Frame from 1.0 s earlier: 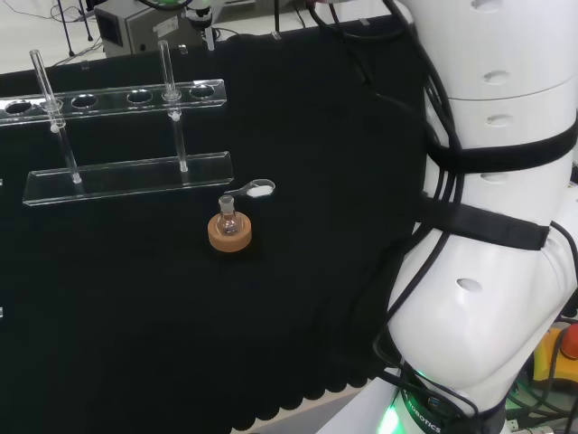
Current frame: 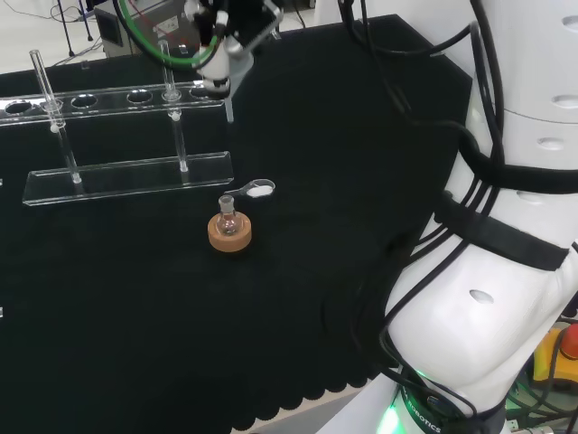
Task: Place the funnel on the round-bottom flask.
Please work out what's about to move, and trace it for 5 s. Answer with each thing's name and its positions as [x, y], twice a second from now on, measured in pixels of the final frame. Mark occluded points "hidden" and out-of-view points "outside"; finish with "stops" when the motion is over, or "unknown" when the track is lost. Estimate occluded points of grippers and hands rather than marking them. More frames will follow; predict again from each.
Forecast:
translucent plastic funnel: [227, 79] [231, 124] [230, 143] [225, 151] [224, 156] [225, 158] [225, 160] [225, 162] [224, 164] [224, 166] [222, 172]
robot's hand: [219, 71] [225, 126] [224, 138] [216, 147] [217, 152] [218, 154] [225, 154] [219, 159] [215, 160] [216, 162] [215, 167]

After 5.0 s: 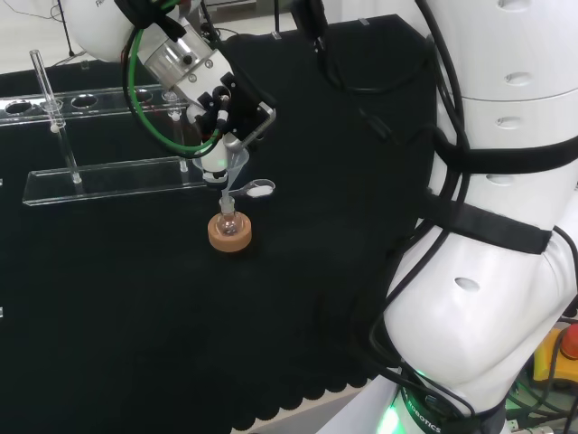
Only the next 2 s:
translucent plastic funnel: [222, 172] [221, 179] [218, 183] stops
robot's hand: [215, 167] [222, 164] [209, 161] [215, 142] [245, 124]

